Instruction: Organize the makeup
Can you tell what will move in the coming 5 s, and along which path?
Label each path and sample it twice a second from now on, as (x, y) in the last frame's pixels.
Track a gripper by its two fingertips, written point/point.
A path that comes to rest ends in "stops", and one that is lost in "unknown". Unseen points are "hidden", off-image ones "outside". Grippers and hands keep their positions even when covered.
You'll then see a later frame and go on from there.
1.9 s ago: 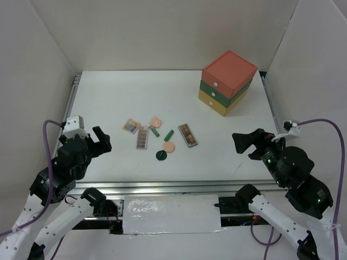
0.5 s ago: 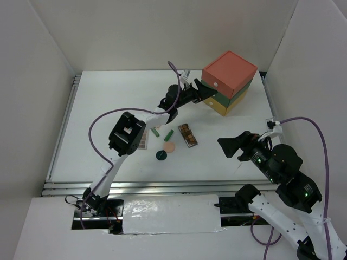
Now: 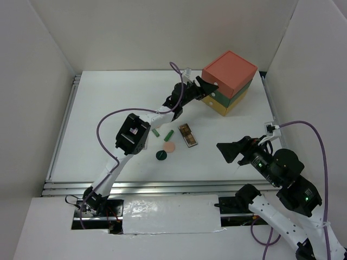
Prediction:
robot's left gripper: (211, 90)/(217, 86) (212, 89)/(218, 86) (211, 88)/(217, 85) (211, 85)/(217, 82) (212, 85)/(217, 82) (214, 86)/(218, 83) (212, 86)/(218, 83) (213, 82)/(218, 80) (212, 83)/(219, 80) (212, 86)/(218, 83) (214, 81)/(219, 78)

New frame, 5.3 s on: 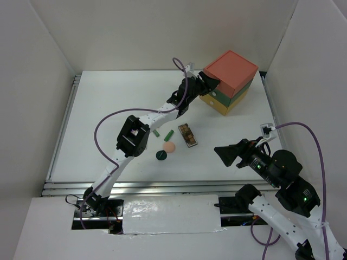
red drawer: (229, 75) (229, 75) (229, 75) (229, 75) (229, 75) (225, 77) (215, 81) (210, 83) stops
robot's left gripper: (212, 83)/(219, 80) (213, 83)/(218, 80) (214, 86)/(219, 83) (214, 86)/(219, 83) (215, 85)/(218, 83) (213, 85)/(215, 84) (199, 89)/(201, 88) (187, 93)/(197, 87) (155, 96)/(170, 88) (106, 139)/(126, 133) (105, 140)/(125, 137)
robot's right gripper: (215, 146)/(228, 144) (215, 146)/(228, 145) (215, 146)/(228, 145) (215, 147)/(228, 145) (215, 147)/(228, 145) (215, 147)/(228, 145) (215, 146)/(228, 145) (212, 146)/(225, 144) (185, 142)/(200, 142) (162, 129)/(177, 131) (166, 134)/(174, 136)

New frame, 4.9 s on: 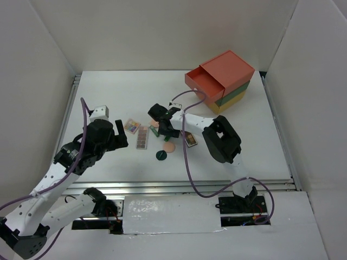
green tube: (169, 136) (165, 129) hidden hidden hidden hidden hidden hidden hidden hidden hidden
robot's left gripper: (105, 140)/(125, 136) (104, 139)/(124, 136) (103, 140)/(123, 136) (107, 140)/(127, 138) (108, 140)/(128, 138) (109, 139)/(128, 138) (109, 139)/(128, 138) (106, 140)/(126, 137) (94, 142)/(114, 135) (97, 142)/(117, 136) (99, 141)/(118, 135)
robot's right gripper: (165, 134)/(175, 136) (164, 128)/(167, 128) (169, 93)/(172, 92) (199, 79)/(202, 77) (200, 70)/(202, 69) (205, 76)/(208, 74) (200, 79)/(203, 78) (190, 69)/(206, 64) (145, 129)/(154, 124) (148, 136)/(156, 132) (151, 133)/(158, 129)

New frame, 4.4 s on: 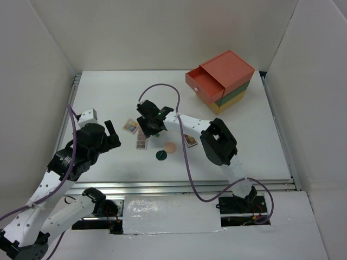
red drawer: (210, 82) (210, 82) (210, 82) (210, 82) (210, 82) (211, 82) (212, 82) (221, 77) (227, 74) stops
robot's right gripper: (148, 136)/(156, 131) (150, 133)/(157, 130) (154, 133)/(156, 131) (154, 117)/(157, 115) (204, 70)/(207, 69) (200, 79)/(211, 76) (179, 93)/(179, 93) (205, 86)/(205, 86) (210, 83)/(210, 83) (195, 98)/(200, 95) (204, 93)/(209, 88)

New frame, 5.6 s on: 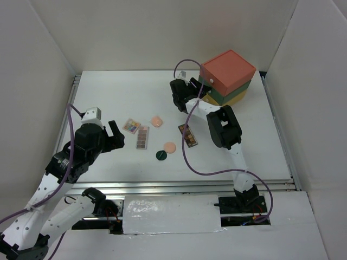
green drawer: (223, 86) (223, 86) (223, 86) (223, 86) (219, 88) (210, 92) (207, 93) stops
robot's left gripper: (103, 139)/(123, 136) (103, 139)/(122, 135) (103, 139)/(122, 136) (103, 139)/(123, 136) (103, 139)/(123, 136) (103, 139)/(123, 135) (103, 139)/(123, 135) (103, 139)/(123, 135) (96, 140)/(116, 135) stops
robot's right gripper: (206, 93)/(211, 88) (209, 91)/(210, 90) (209, 91)/(211, 90) (209, 91)/(210, 90) (205, 93)/(206, 92) (195, 98)/(196, 97) (192, 100)/(194, 98) (181, 101)/(191, 95) (153, 127)/(170, 121) (139, 151)/(155, 145) (136, 139)/(152, 137)

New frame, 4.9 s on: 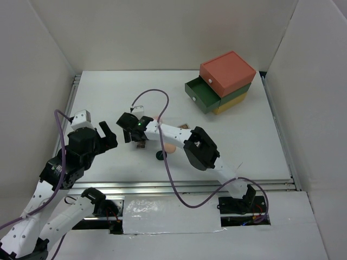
pink eyeshadow palette: (142, 138) (144, 138) (148, 142) hidden (200, 77) (203, 85) (203, 97) stops
robot's right gripper: (132, 138)/(148, 136) (140, 139)/(149, 138) (143, 139)/(152, 135) (180, 88)/(190, 84) (198, 81)/(206, 76) (197, 88)/(208, 81) (180, 109)/(195, 102) (177, 140)/(193, 135) (182, 137)/(190, 135) (184, 135)/(185, 135) (177, 138)/(192, 133)

